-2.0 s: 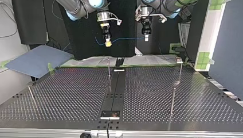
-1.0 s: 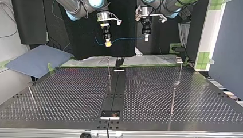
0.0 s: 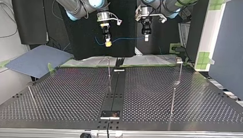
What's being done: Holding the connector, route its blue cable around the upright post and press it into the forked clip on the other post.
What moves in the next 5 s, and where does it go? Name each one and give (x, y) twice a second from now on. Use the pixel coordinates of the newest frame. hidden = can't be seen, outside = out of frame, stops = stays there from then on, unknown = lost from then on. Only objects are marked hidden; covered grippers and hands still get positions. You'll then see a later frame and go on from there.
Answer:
blue cable: (135, 39) (135, 39) (135, 39) (135, 39) (135, 39) (135, 38) (136, 37) (137, 35) (138, 37) (140, 43) (143, 45)
robot's left gripper: (146, 40) (146, 40) (146, 40) (146, 40) (147, 40) (147, 39) (147, 39) (147, 39) (147, 41) (151, 47) (155, 46)
robot's right gripper: (109, 44) (109, 44) (109, 44) (109, 44) (109, 44) (109, 44) (116, 41) (119, 36) (117, 40) (117, 50) (119, 49)

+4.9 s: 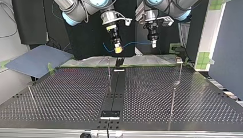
blue cable: (142, 43) (145, 49) (148, 56) (151, 62) (153, 72) (154, 83) (154, 91) (151, 92) (149, 91) (147, 88) (145, 85)
robot's left gripper: (154, 46) (160, 51) (173, 60) (182, 68) (193, 79) (206, 96) (203, 107) (194, 105) (186, 103) (182, 97) (178, 98)
robot's right gripper: (119, 49) (115, 52) (115, 62) (117, 66) (118, 75) (116, 86) (117, 88) (117, 88) (119, 85) (120, 79) (116, 73)

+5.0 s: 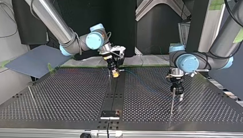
blue cable: (145, 85) (140, 87) (134, 83) (134, 80) (134, 73) (134, 70) (136, 68) (140, 68) (141, 68) stops
robot's left gripper: (178, 98) (177, 97) (177, 97) (177, 97) (177, 97) (178, 97) (178, 97) (177, 97) (177, 97) (177, 94) (180, 92)
robot's right gripper: (116, 73) (104, 70) (89, 67) (84, 53) (83, 46) (86, 42) (89, 40) (88, 44) (84, 49) (82, 50) (83, 51)

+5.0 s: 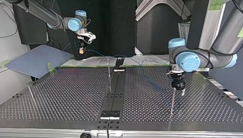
robot's left gripper: (180, 92) (192, 91) (204, 86) (192, 72) (186, 74) (173, 73) (175, 72) (179, 69) (185, 66) (189, 66) (181, 70)

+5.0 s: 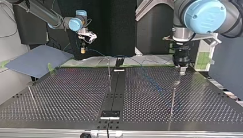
robot's left gripper: (181, 70) (162, 71) (155, 80) (156, 84) (156, 83) (161, 83) (159, 86) (158, 85) (158, 89) (156, 88) (164, 93)

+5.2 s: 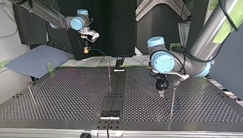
blue cable: (146, 68) (146, 67) (146, 67) (146, 67) (146, 68) (145, 68) (145, 68) (144, 68) (143, 68) (141, 67) (140, 67)
robot's left gripper: (164, 93) (160, 87) (158, 82) (156, 79) (153, 78) (153, 78) (152, 75) (149, 73) (145, 65) (140, 63) (132, 61)

